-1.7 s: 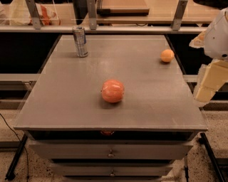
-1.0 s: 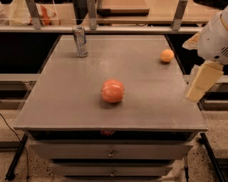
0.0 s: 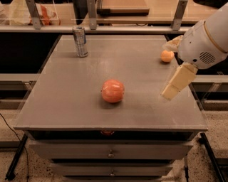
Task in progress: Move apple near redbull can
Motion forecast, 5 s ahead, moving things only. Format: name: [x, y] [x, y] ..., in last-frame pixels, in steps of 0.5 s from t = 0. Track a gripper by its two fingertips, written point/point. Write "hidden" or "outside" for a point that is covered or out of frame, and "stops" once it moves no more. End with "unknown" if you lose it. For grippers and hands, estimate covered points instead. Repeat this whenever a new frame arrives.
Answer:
red apple: [113, 91] [113, 91] [113, 91] [113, 91] [113, 91] [113, 91] [113, 91] [113, 91] [113, 91] [114, 90] [115, 86]
robot gripper with beige fingers: [163, 100]/[163, 47] [152, 108]/[151, 55] [138, 110]/[138, 59] [125, 110]/[126, 61] [116, 110]/[117, 63] [108, 110]/[109, 65] [108, 111]/[108, 66] [111, 110]/[111, 69] [112, 108]/[113, 73] [112, 103]/[113, 77] [113, 98]/[114, 74]

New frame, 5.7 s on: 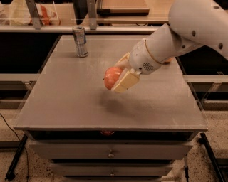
red apple: [116, 79] [110, 71] [105, 64] [100, 56] [99, 50] [98, 47] [97, 46] [95, 47] [93, 47] stops
robot gripper with beige fingers: [114, 90]/[114, 66] [108, 82]/[109, 60] [102, 74]/[104, 54] [98, 66]/[101, 48] [96, 60]/[100, 43] [95, 56]/[100, 39] [94, 55]/[99, 39] [92, 55]/[97, 40] [89, 56]/[94, 40] [89, 58]/[96, 38] [89, 60]/[98, 36]

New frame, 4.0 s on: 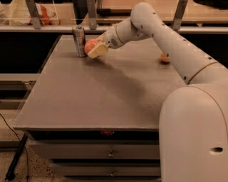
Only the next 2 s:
robot gripper with beige fingers: [89, 56]/[94, 40] [89, 58]/[96, 38] [89, 60]/[98, 36] [90, 61]/[99, 34] [93, 61]/[101, 34]

